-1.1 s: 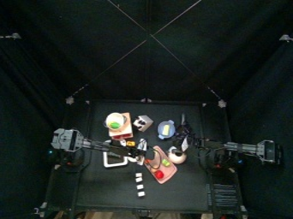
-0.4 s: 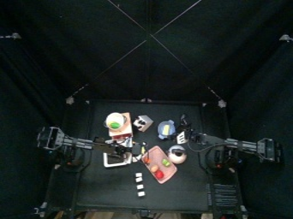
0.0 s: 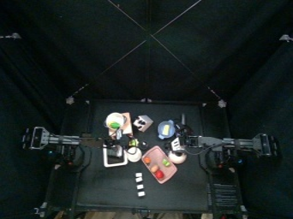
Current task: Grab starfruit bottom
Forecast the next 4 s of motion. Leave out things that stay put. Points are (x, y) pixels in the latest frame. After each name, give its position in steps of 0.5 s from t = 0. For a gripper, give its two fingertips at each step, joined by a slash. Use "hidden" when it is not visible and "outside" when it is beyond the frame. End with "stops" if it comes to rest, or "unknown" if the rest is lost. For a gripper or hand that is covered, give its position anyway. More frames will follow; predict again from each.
robot's left gripper: (133, 139)/(133, 147) (126, 139)/(126, 148) stops
robot's right gripper: (161, 149)/(167, 146) (160, 162)/(168, 161) (158, 164)/(166, 165) (161, 167)/(170, 169) (162, 164)/(170, 167) (161, 162)/(169, 164) (161, 161)/(169, 163) (161, 161)/(168, 163) (160, 162)/(166, 163)

